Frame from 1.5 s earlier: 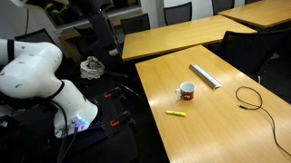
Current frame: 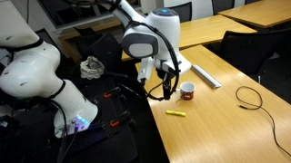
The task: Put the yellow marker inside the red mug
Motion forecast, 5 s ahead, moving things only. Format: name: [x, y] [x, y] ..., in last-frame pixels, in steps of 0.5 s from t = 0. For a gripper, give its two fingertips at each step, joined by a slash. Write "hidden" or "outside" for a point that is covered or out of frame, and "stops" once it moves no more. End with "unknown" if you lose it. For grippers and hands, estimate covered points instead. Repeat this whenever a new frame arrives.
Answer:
yellow marker: [176, 113] [176, 113] [176, 113] [176, 113] [176, 113] [176, 115] [176, 116] [179, 113] [183, 100] [183, 88] [187, 84]
gripper: [168, 99]/[167, 85] [171, 104]/[171, 90] [172, 106]/[171, 92] [173, 112]/[173, 99] [176, 118]/[176, 106] [177, 118]/[176, 111] [178, 119]/[179, 116] [180, 116]/[181, 114] [186, 102]/[187, 100] [183, 86]/[185, 85] [187, 84]/[189, 82]

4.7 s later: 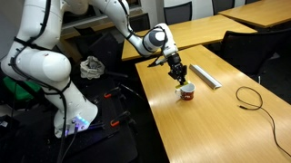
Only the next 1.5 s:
yellow marker: [183, 85] [189, 84] [192, 81] [189, 85]
gripper: [183, 84]/[185, 83] [189, 83]/[191, 82] [192, 80]/[194, 79] [188, 84]/[190, 83]

